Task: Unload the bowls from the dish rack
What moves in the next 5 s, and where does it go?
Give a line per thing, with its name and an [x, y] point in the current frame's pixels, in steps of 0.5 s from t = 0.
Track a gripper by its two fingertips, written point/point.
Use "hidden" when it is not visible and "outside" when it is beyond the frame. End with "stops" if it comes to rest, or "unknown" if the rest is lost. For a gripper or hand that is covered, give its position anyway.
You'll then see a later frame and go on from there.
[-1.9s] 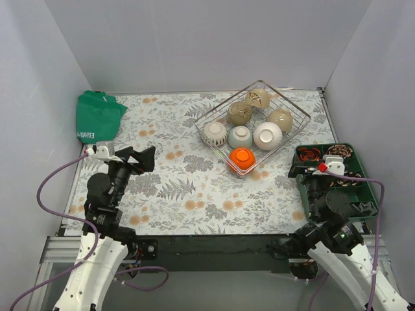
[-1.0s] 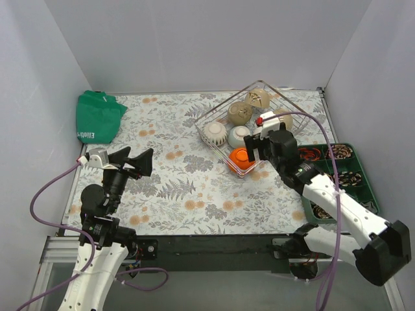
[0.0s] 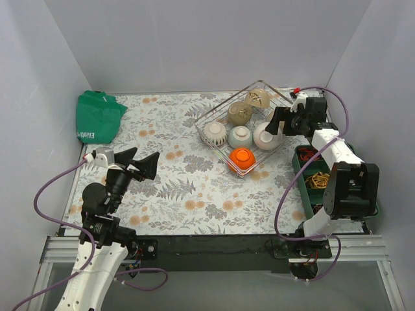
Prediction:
plain white bowl: [268, 136] [268, 136] [268, 136] [267, 136] [265, 138] hidden hidden [207, 150] [198, 156] [193, 159] [191, 159]
robot's left gripper: [137, 147]/[158, 151] [145, 147]/[166, 154] [150, 148]/[169, 155] [148, 147]/[169, 154] [148, 147]/[168, 154] [148, 147]/[169, 154] [148, 149]/[167, 148] [150, 150]/[170, 142] [158, 158]/[176, 147] [163, 160]/[180, 148] [172, 166]/[183, 158]
robot's right gripper: [266, 129]/[283, 129] [266, 130]/[281, 129] [265, 130]/[278, 129] [260, 132]/[275, 131] [260, 133]/[274, 132] [253, 136]/[268, 131] [240, 142]/[254, 128] [212, 155]/[221, 138] [195, 168]/[198, 154] [192, 171]/[190, 162] [190, 171]/[187, 162]

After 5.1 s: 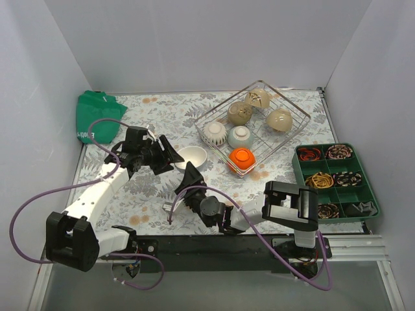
plain white bowl: [191, 159] [185, 160] [173, 144] [150, 137] [145, 141] stops
robot's left gripper: [174, 167]/[184, 160] [177, 171]/[179, 170] [163, 151]/[164, 150] [137, 146]/[139, 145] [135, 151]/[138, 149] [128, 154]/[144, 141] [128, 139]/[147, 127] [142, 134]/[165, 129] [143, 133]/[165, 128] stops
robot's right gripper: [190, 171]/[187, 163] [190, 173]/[183, 166] [195, 173]/[194, 162] [198, 175]/[208, 158] [220, 171]/[236, 154] [238, 165]/[258, 152] [251, 144]/[272, 135] [265, 122]/[285, 113] [272, 128]/[287, 113] [274, 128]/[286, 111] [272, 128]/[284, 111]

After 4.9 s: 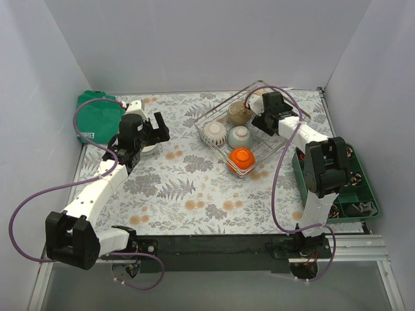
plain beige bowl: hidden hidden [280, 121] [280, 121] [280, 119] [266, 125] [244, 138] [233, 146] [228, 151] [221, 156] [192, 162]
robot's left gripper: [146, 133]/[168, 129] [147, 134]/[169, 130] [148, 134]/[170, 130] [151, 134]/[173, 131] [157, 133]/[177, 131] [167, 136]/[187, 136] [196, 141]/[213, 144] [211, 143]/[226, 145] [220, 144]/[223, 144] [213, 153]/[214, 153] [181, 164]/[182, 163]
robot's right gripper: [272, 128]/[284, 111] [273, 127]/[283, 113] [272, 126]/[283, 113] [270, 125]/[284, 114] [273, 115]/[290, 109] [259, 119]/[277, 117] [244, 132]/[256, 134] [238, 136]/[245, 139] [236, 142]/[241, 145] [236, 147]/[241, 148] [235, 153]/[245, 150]

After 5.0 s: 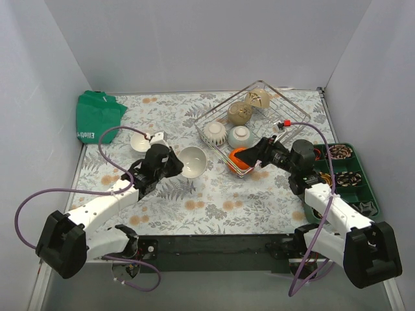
plain beige bowl: [192, 162] [175, 163] [173, 156] stops
robot's left gripper: [181, 164]/[182, 163] [164, 168]/[165, 168] [162, 161]/[163, 160] [155, 157]/[170, 151] [143, 144]/[164, 136] [145, 149]/[168, 146] [143, 150]/[166, 147] [142, 151]/[166, 149] stops
robot's right gripper: [235, 153]/[245, 150] [240, 155]/[254, 150] [241, 156]/[255, 152] [241, 158]/[255, 153] [248, 134]/[267, 126] [257, 108]/[276, 96] [259, 109]/[272, 92] [255, 102]/[265, 84] [253, 105]/[261, 88] [252, 109]/[259, 91] [253, 107]/[259, 92]

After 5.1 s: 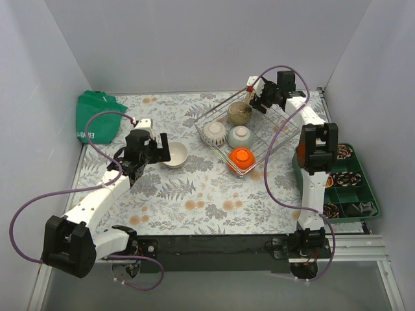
beige bowl with leaf pattern: [257, 99] [258, 100] [261, 101] [261, 106] [260, 112] [259, 117] [247, 129] [235, 140] [227, 147] [214, 150] [181, 151]
robot's left gripper: [145, 152]/[168, 150] [145, 150]/[168, 148] [144, 149]/[167, 147] [144, 148]/[167, 147] [146, 147]/[168, 146] [155, 146]/[176, 146] [189, 146]/[207, 144] [210, 144]/[226, 142] [221, 146]/[222, 146] [206, 150]/[207, 150] [167, 152]/[169, 152]
robot's right gripper: [253, 107]/[259, 92] [253, 106]/[260, 91] [255, 104]/[265, 91] [258, 103]/[270, 91] [261, 104]/[277, 95] [257, 106]/[273, 103] [248, 122]/[259, 124] [239, 131]/[246, 133] [234, 137]/[238, 141] [232, 140]/[236, 142] [234, 150]/[244, 148]

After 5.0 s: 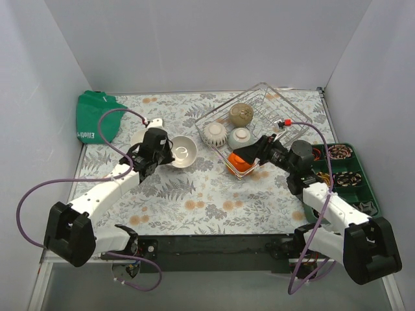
brown bowl with dark interior: [241, 115] [241, 115] [241, 115] [241, 115] [241, 115] [241, 115] [241, 115] [241, 115] [241, 115] [236, 113] [232, 117]
robot's left gripper: [169, 153]/[171, 153] [162, 150]/[165, 150] [161, 152]/[167, 151] [159, 147]/[167, 146] [161, 154]/[164, 153] [149, 145]/[167, 142] [141, 147]/[165, 143] stops
robot's right gripper: [234, 149]/[244, 147] [236, 156]/[248, 152] [236, 157]/[248, 153] [236, 157]/[248, 154] [236, 157]/[248, 154] [239, 141]/[254, 140] [239, 109]/[256, 110] [236, 113]/[253, 113] [237, 112]/[252, 113] [243, 109]/[249, 109] [244, 104]/[248, 103]

